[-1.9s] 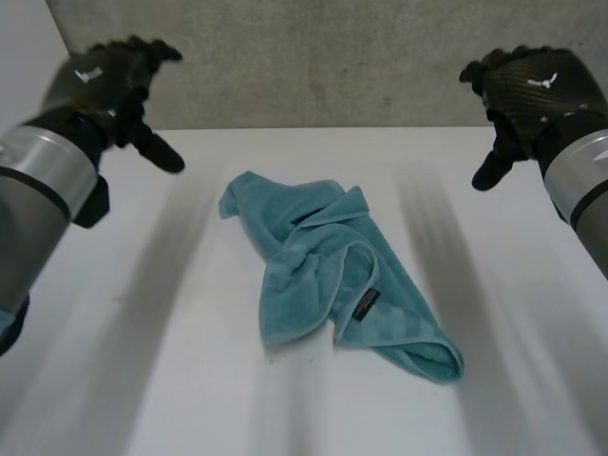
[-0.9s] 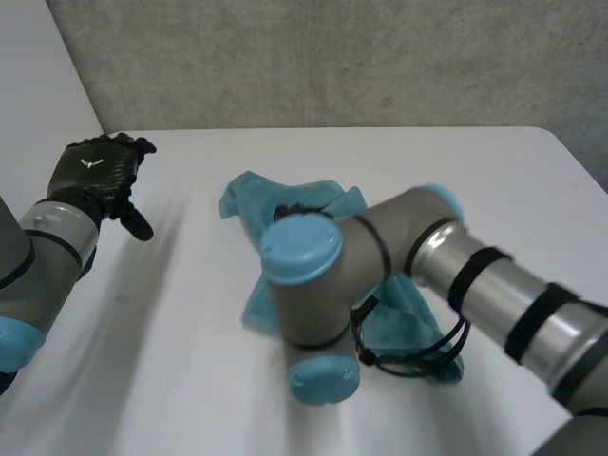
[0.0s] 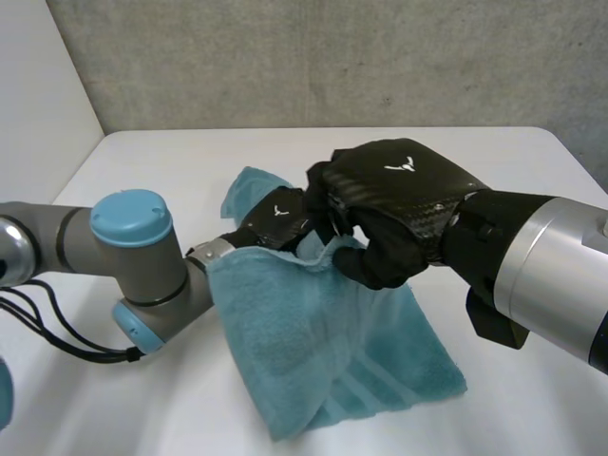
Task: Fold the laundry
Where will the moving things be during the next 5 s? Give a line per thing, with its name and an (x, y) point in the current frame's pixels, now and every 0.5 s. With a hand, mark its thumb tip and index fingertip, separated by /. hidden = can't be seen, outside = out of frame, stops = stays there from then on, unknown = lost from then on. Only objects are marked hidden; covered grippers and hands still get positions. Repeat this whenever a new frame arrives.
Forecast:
teal towel: (323, 313) (313, 219) (280, 276) (255, 283) (255, 283) (265, 236) (275, 188) (280, 232) (283, 268) (285, 259) (287, 250)
left hand: (309, 249)/(325, 213) (239, 160)/(253, 123) (259, 282)/(281, 193) (161, 255)/(190, 200) (200, 294)/(225, 273) (172, 260)/(189, 237) (144, 226)/(152, 201) (173, 284)/(213, 247) (195, 347)/(257, 303) (189, 298)/(218, 275) (162, 283)/(184, 258)
right hand: (338, 258)/(329, 237) (440, 162)/(427, 144) (441, 238)/(428, 219) (425, 290)/(407, 269) (406, 291)/(385, 268) (408, 240)/(388, 216) (410, 190)/(390, 164) (419, 240)/(395, 213) (427, 280)/(399, 252) (436, 288)/(413, 255) (462, 274)/(453, 221)

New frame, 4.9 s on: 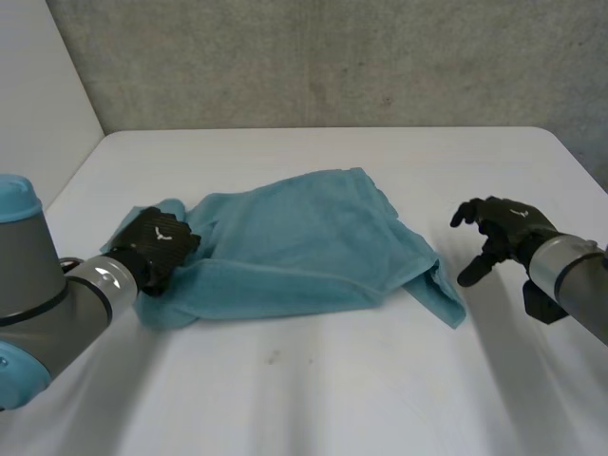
teal towel: (287, 252) (286, 244) (293, 236) (316, 217) (295, 201) (287, 232) (283, 246) (283, 243) (285, 244) stops
left hand: (165, 288)/(187, 263) (149, 264)/(169, 239) (130, 242)/(148, 218) (106, 204)/(117, 182) (114, 194)/(123, 172) (136, 302)/(148, 277) (130, 280)/(170, 219) (120, 308)/(159, 242) (147, 325)/(176, 259) (175, 329)/(192, 262) (157, 321)/(171, 253)
right hand: (463, 281)/(453, 224) (461, 245)/(453, 206) (468, 214)/(457, 191) (495, 180)/(471, 157) (472, 163)/(456, 140) (462, 264)/(444, 240) (472, 281)/(452, 256) (484, 271)/(466, 247) (494, 264)/(477, 239) (500, 260)/(484, 234) (499, 262)/(483, 237)

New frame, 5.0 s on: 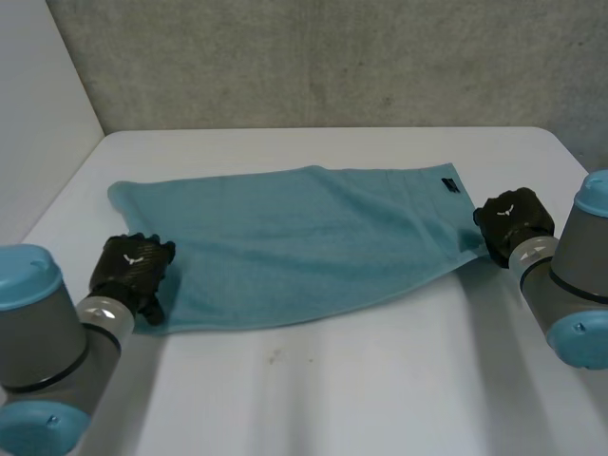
teal towel: (288, 245) (287, 246) (287, 246) (287, 247) (287, 245) (292, 241) (301, 237) (310, 233) (315, 232) (319, 233) (352, 238)
left hand: (157, 321)/(171, 253) (111, 331)/(132, 266) (95, 333)/(118, 271) (97, 330)/(117, 269) (96, 309)/(110, 270) (101, 278)/(111, 255) (109, 248)/(118, 226) (117, 217)/(125, 198) (123, 217)/(132, 180) (130, 236)/(138, 169) (131, 248)/(140, 169)
right hand: (499, 262)/(483, 237) (498, 264)/(482, 238) (497, 266)/(481, 240) (495, 269)/(479, 243) (494, 271)/(478, 246) (491, 258)/(476, 234) (485, 235)/(474, 213) (479, 212)/(471, 192) (493, 218)/(484, 190) (521, 245)/(507, 202) outside

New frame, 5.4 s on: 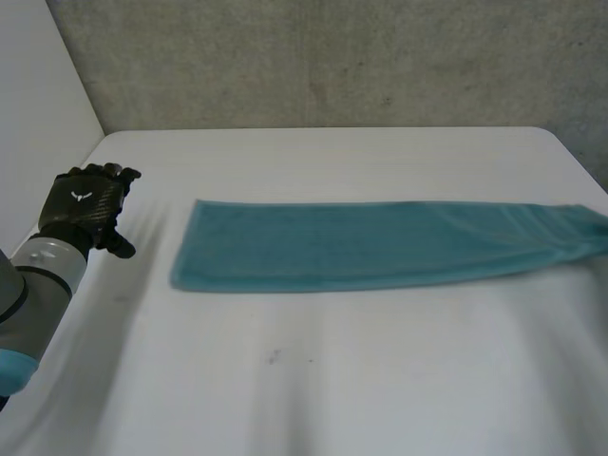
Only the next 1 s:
teal towel: (394, 244) (362, 252) (317, 255)
left hand: (130, 253)/(139, 175) (124, 249)/(132, 170) (149, 234)/(161, 153)
right hand: outside (251, 237)/(225, 207) (328, 235)/(300, 177)

